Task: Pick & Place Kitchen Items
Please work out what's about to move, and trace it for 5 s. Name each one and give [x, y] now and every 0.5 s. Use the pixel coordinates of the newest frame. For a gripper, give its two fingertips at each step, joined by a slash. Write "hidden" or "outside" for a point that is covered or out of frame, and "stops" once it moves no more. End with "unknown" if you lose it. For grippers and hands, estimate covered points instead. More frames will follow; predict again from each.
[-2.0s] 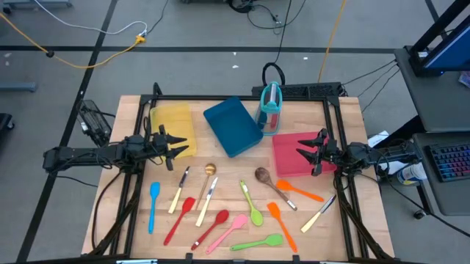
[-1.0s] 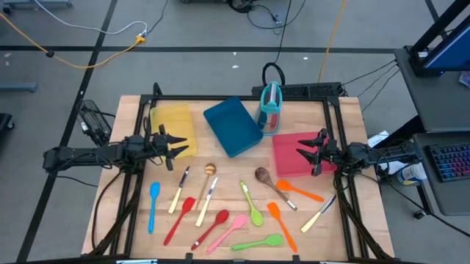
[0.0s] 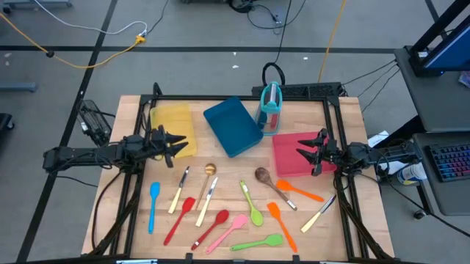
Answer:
robot's left gripper: [187, 138]/[188, 143] [185, 132]/[186, 138] [184, 127]/[186, 133] [199, 127]/[201, 133] [210, 133]/[213, 138] [222, 140]/[225, 146] [231, 152]/[233, 159] [226, 163]/[229, 169] [210, 166]/[213, 172] [207, 176]/[211, 181] [205, 178]/[209, 183]
robot's right gripper: [296, 151]/[297, 144] [296, 151]/[297, 144] [295, 151]/[297, 144] [295, 151]/[297, 144] [295, 151]/[297, 144] [297, 148]/[299, 141] [298, 151]/[299, 144] [293, 157]/[292, 149] [286, 152]/[288, 145] stops

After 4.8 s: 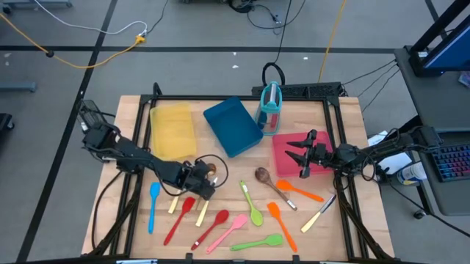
gold metal spoon: [206, 185] [202, 183] [209, 174] [195, 144] [177, 125] [170, 128] [168, 132] [166, 135] stops
robot's left gripper: [205, 178]/[209, 182] [206, 178]/[207, 180] [214, 168]/[215, 168] [202, 137]/[202, 137] [181, 118]/[182, 118] [173, 124]/[174, 124] [166, 133]/[166, 133] [165, 133]/[169, 133] [169, 134]/[171, 134] [182, 130]/[182, 130] [206, 130]/[206, 130]

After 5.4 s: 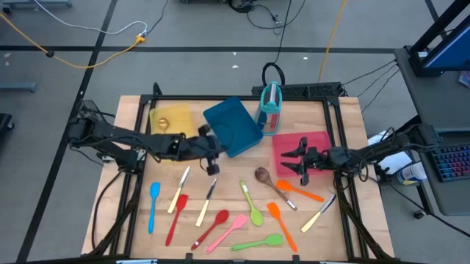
robot's left gripper: [228, 148]/[228, 149] [234, 157]/[234, 164] [234, 179]/[234, 186] [225, 199]/[228, 206] [211, 218]/[214, 224] [211, 217]/[215, 223] [207, 224]/[210, 230] [212, 219]/[215, 225] [212, 225]/[214, 232] [213, 223]/[215, 229] [212, 223]/[213, 226]
robot's right gripper: [281, 162]/[281, 155] [273, 170]/[273, 163] [271, 172]/[271, 164] [271, 171]/[271, 163] [271, 171]/[271, 163] [270, 167]/[270, 160] stops

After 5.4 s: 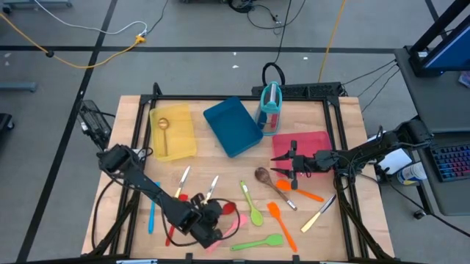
red silicone spoon: [214, 219] [201, 177] [191, 147] [182, 125] [178, 125] [176, 130] stops
robot's left gripper: [217, 214]/[218, 215] [206, 174]/[207, 175] [187, 134]/[188, 134] [179, 118]/[180, 119] [175, 127]/[176, 128] [176, 131]/[177, 132] [174, 131]/[178, 132] [178, 124]/[182, 125] [194, 119]/[197, 122] [206, 128]/[209, 132] [207, 129]/[209, 133]
robot's right gripper: [270, 167]/[270, 160] [270, 168]/[270, 160] [270, 168]/[270, 160] [270, 168]/[270, 160] [270, 168]/[270, 160] [270, 168]/[270, 160] [270, 168]/[270, 160] [271, 171]/[271, 163] [263, 178]/[263, 170] [261, 187]/[261, 179] [272, 187]/[275, 180]

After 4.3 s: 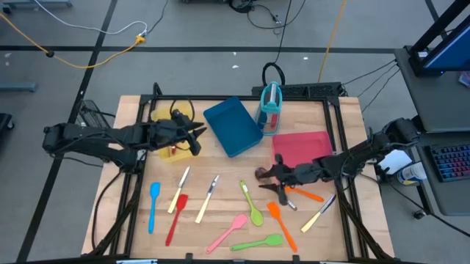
robot's right gripper: [258, 187]/[258, 179] [270, 187]/[272, 180] [273, 189]/[275, 183] [275, 193]/[277, 186] [273, 191]/[274, 184] [266, 195]/[266, 187] [264, 198]/[262, 190] [268, 192]/[269, 184] [281, 197]/[283, 192] [279, 196]/[281, 190] [281, 192]/[282, 189]

